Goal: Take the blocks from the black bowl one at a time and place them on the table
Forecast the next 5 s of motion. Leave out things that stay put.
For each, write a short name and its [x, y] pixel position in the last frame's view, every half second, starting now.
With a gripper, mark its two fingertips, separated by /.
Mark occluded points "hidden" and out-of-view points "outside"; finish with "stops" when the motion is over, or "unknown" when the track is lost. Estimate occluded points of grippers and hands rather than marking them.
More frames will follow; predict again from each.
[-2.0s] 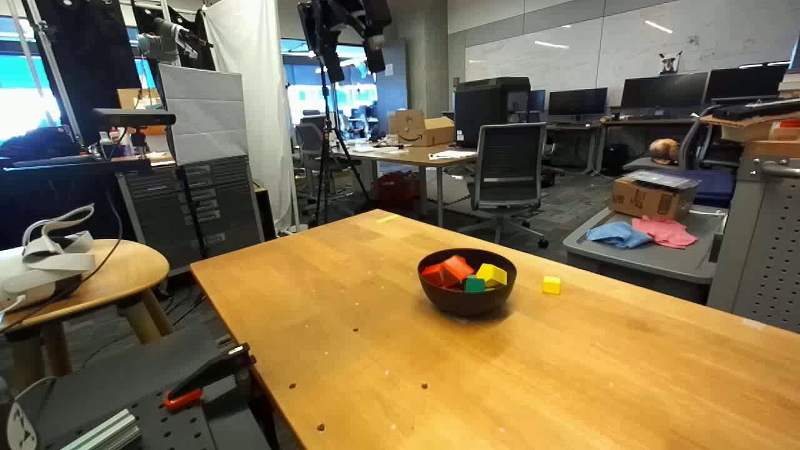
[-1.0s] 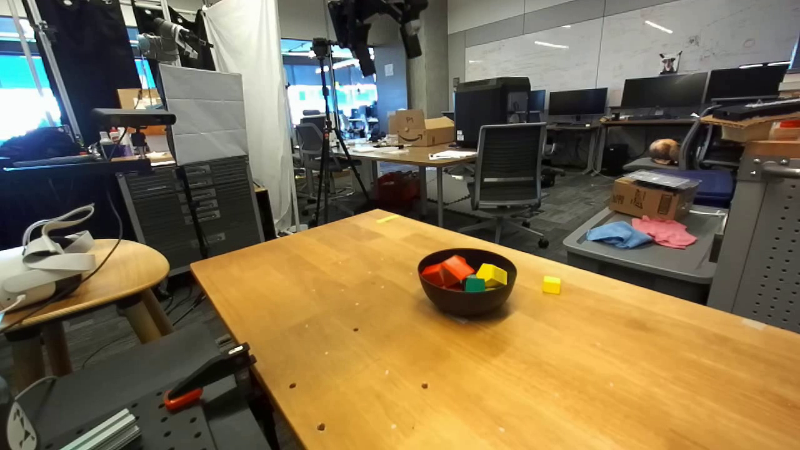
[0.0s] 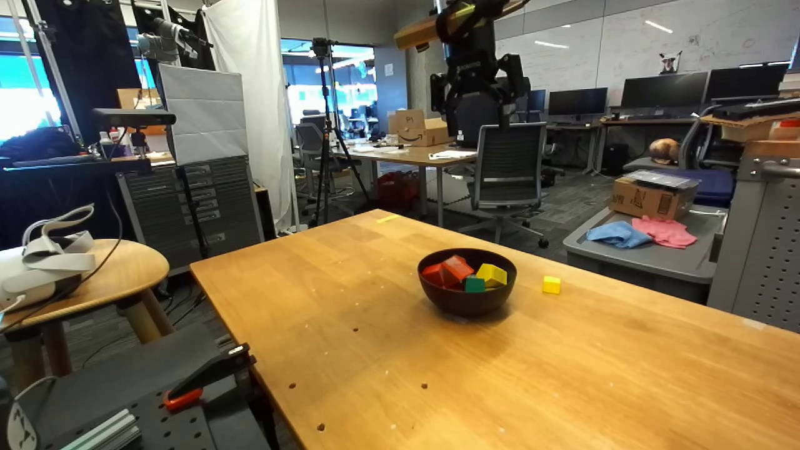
yellow prism block: [491, 276] [491, 276] [491, 276] [492, 276] [496, 274] [500, 273] [500, 274] [500, 276] [484, 264] [468, 252] [451, 239]
red block: [435, 276] [435, 276] [435, 276] [436, 276] [444, 279] [452, 281] stops
red block: [458, 269] [458, 269] [457, 269] [457, 269] [471, 266] [484, 263] stops
gripper: [506, 131]/[458, 137] [501, 175]/[456, 175] [480, 253]/[440, 241] [464, 288]/[429, 270] [465, 281]/[450, 271] [467, 272]/[465, 270] [474, 272]/[468, 268] [506, 263]/[481, 250] [512, 280]/[478, 266] [525, 277]/[490, 267] [521, 277]/[499, 273]

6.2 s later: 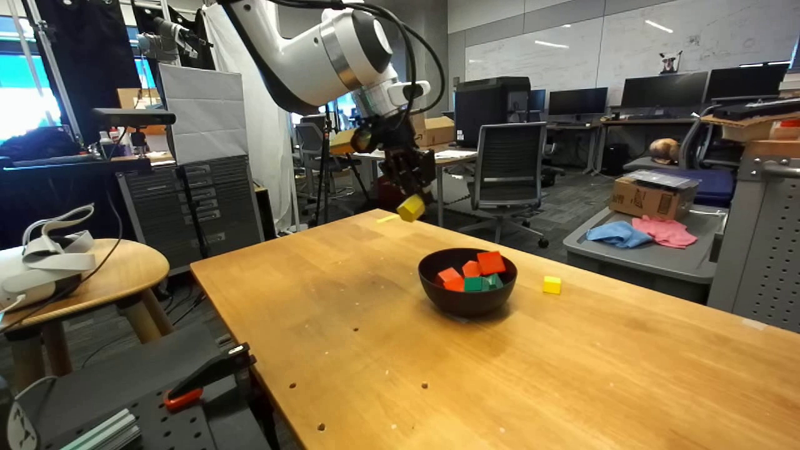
yellow prism block: [411, 209] [401, 231] [392, 253] [384, 271] stops
gripper: [429, 203]/[415, 204] [402, 233]/[390, 231] [411, 261]/[393, 258] [427, 216]/[399, 216] [466, 209]/[438, 204] [475, 225]/[449, 217] [489, 269]/[468, 254] [484, 287]/[473, 276] [480, 287]/[478, 284] [479, 294]/[473, 287] [475, 305]/[462, 288]

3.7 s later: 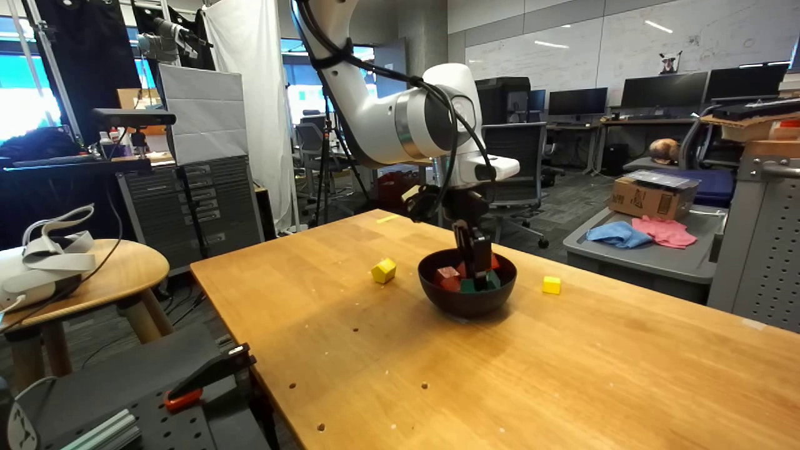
green cube: [470, 288] [469, 290] [467, 291] [468, 290] [469, 286] [458, 264] [399, 223] [349, 269] [369, 296] [374, 302] [374, 302]
gripper: [482, 289]/[474, 280] [480, 286]/[478, 284] [477, 301]/[468, 290] [475, 305]/[461, 287] [472, 301]/[466, 291] [465, 263]/[456, 258] [398, 217]/[389, 216] [350, 270]/[342, 266] [338, 298]/[327, 291] [351, 255]/[328, 249] [366, 243]/[342, 238]

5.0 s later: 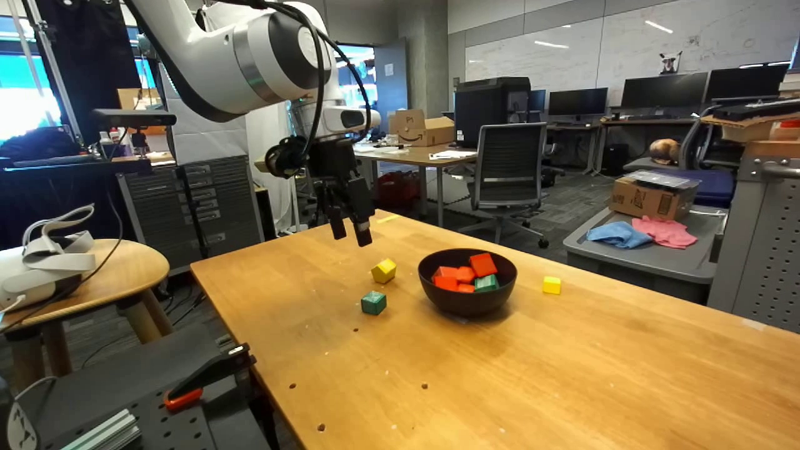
gripper: [366, 243]/[342, 238] [446, 222]/[418, 219] [482, 248]/[452, 240] [476, 266]/[447, 255] [469, 278]/[441, 266] [456, 290]/[431, 275] [454, 292]/[440, 280] [453, 284]/[445, 275] [453, 282]/[445, 274] [462, 234]/[451, 230] [462, 222]/[443, 215]

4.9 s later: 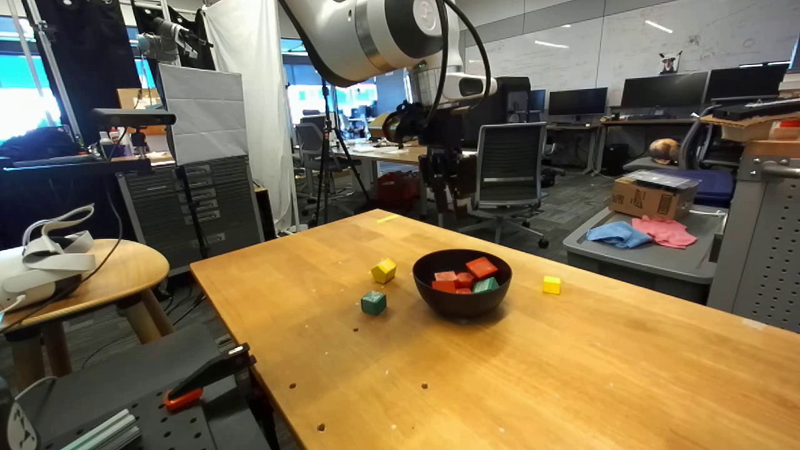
red block: [445, 283] [445, 283] [445, 283] [447, 283] [450, 281] [462, 254] [499, 266] [510, 313] [498, 358] stops
gripper: [463, 219]/[445, 213] [467, 252]/[441, 240] [465, 287]/[448, 276] [462, 293]/[453, 286] [462, 293]/[453, 287] [471, 260]/[462, 254] [513, 267]/[505, 259] [529, 331]/[527, 319] [518, 364]/[519, 341] [531, 307]/[514, 280] [511, 232]/[482, 219]

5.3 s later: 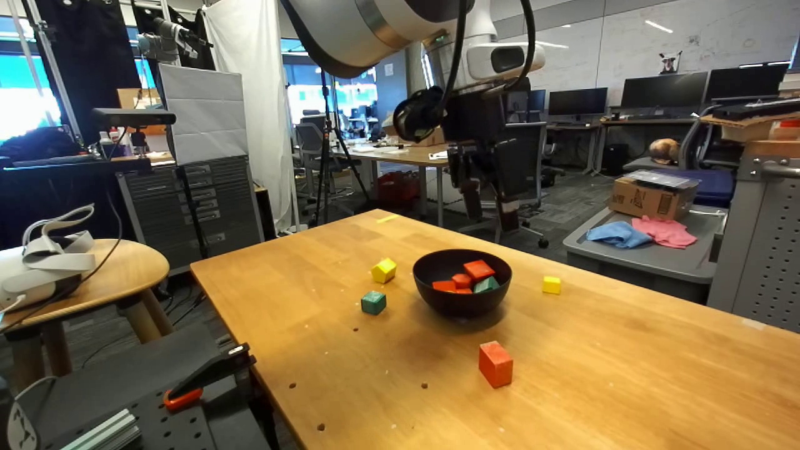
red block: [444, 289] [444, 289] [444, 289] [444, 289] [444, 289] [444, 289] [447, 286] [448, 275] [448, 261] [485, 261] [529, 264]
gripper: [511, 230]/[477, 219] [484, 215]/[444, 206] [476, 228]/[433, 221] [465, 250]/[422, 240] [464, 274]/[424, 260] [470, 301]/[430, 284] [462, 306]/[432, 292] [449, 300]/[432, 293] [451, 280]/[435, 274] [470, 233]/[453, 229] [530, 240]/[510, 235]

